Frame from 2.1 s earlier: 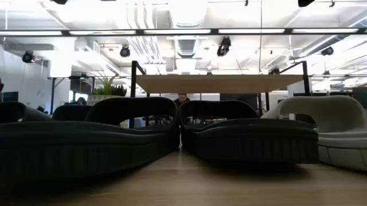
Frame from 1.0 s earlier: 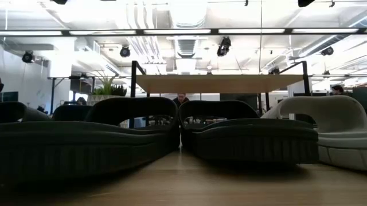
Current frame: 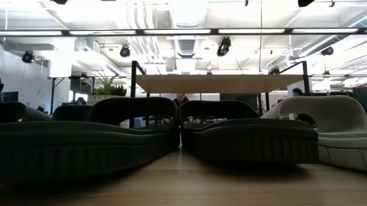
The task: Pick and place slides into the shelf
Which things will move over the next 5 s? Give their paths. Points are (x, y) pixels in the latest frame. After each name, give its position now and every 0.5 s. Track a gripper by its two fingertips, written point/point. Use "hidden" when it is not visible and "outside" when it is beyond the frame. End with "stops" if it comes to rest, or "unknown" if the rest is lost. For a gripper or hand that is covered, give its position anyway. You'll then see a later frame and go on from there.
robot's right gripper: outside outside outside outside outside outside outside/(252, 8) outside/(291, 6) outside outside outside

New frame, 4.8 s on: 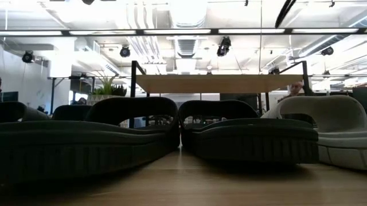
robot's left gripper: outside outside outside outside outside (153, 3)/(153, 3) stops
robot's right gripper: outside outside outside outside outside outside outside outside outside outside (343, 65)/(343, 65)

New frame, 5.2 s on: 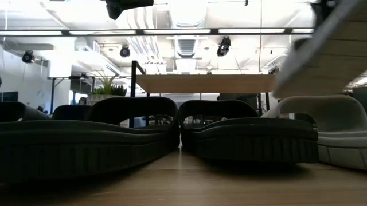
white slide sandal: (334, 50) (274, 24) (261, 33) (260, 50) (262, 61) (267, 68) (268, 68) (270, 67) (271, 67) (269, 65) (273, 65)
robot's right gripper: (302, 52)/(302, 52) (249, 8)/(249, 8) (258, 29)/(258, 29) (258, 50)/(258, 50) (249, 62)/(249, 62) (257, 72)/(257, 72) (254, 69)/(254, 69) (254, 63)/(254, 63) (259, 67)/(258, 63) (259, 59)/(258, 55) (270, 67)/(268, 63)

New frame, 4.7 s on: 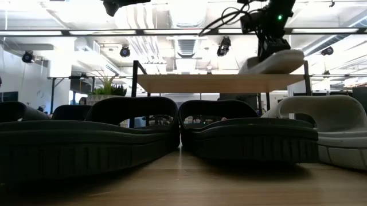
white slide sandal: (333, 133) (333, 133) (333, 133) (333, 133) (333, 133) (333, 133) (333, 133) (333, 132) (333, 132) (329, 128) (323, 122)
robot's right gripper: (261, 64)/(260, 59) (270, 69)/(268, 64) (281, 52)/(279, 49) (315, 1)/(310, 12) outside (361, 20)/(344, 24) (312, 73)/(306, 62) (314, 86)/(305, 72) (304, 104)/(297, 89) (290, 119)/(286, 103) (279, 113)/(278, 106)

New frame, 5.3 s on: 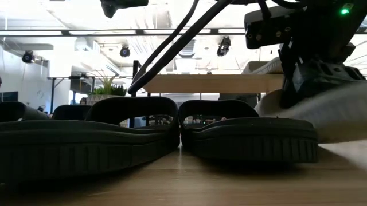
white slide sandal: (319, 114) (295, 58) (253, 22) (245, 16) (239, 23) (234, 33) (229, 47) (229, 60) (234, 66) (237, 64) (237, 63)
robot's right gripper: (277, 108)/(277, 108) (261, 71)/(261, 71) (252, 7)/(252, 7) (241, 4)/(241, 4) (230, 9)/(230, 9) (227, 36)/(227, 35) (221, 49)/(221, 49) (223, 60)/(223, 60) (229, 65)/(229, 65) (232, 64)/(232, 64) (232, 65)/(232, 63)

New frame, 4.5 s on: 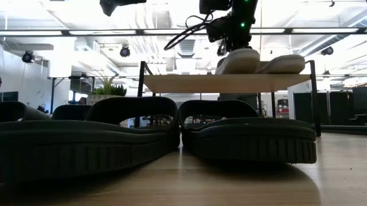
robot's left gripper: (147, 1)/(147, 1) outside outside outside outside outside outside outside outside outside outside
robot's right gripper: (232, 64)/(232, 64) (232, 65)/(232, 63) (231, 59)/(231, 55) (231, 64)/(230, 59) (235, 62)/(235, 54) (234, 64)/(234, 56) (236, 62)/(238, 52) (239, 69)/(239, 61) (242, 45)/(243, 36) (226, 31)/(222, 30) (197, 14)/(198, 15)

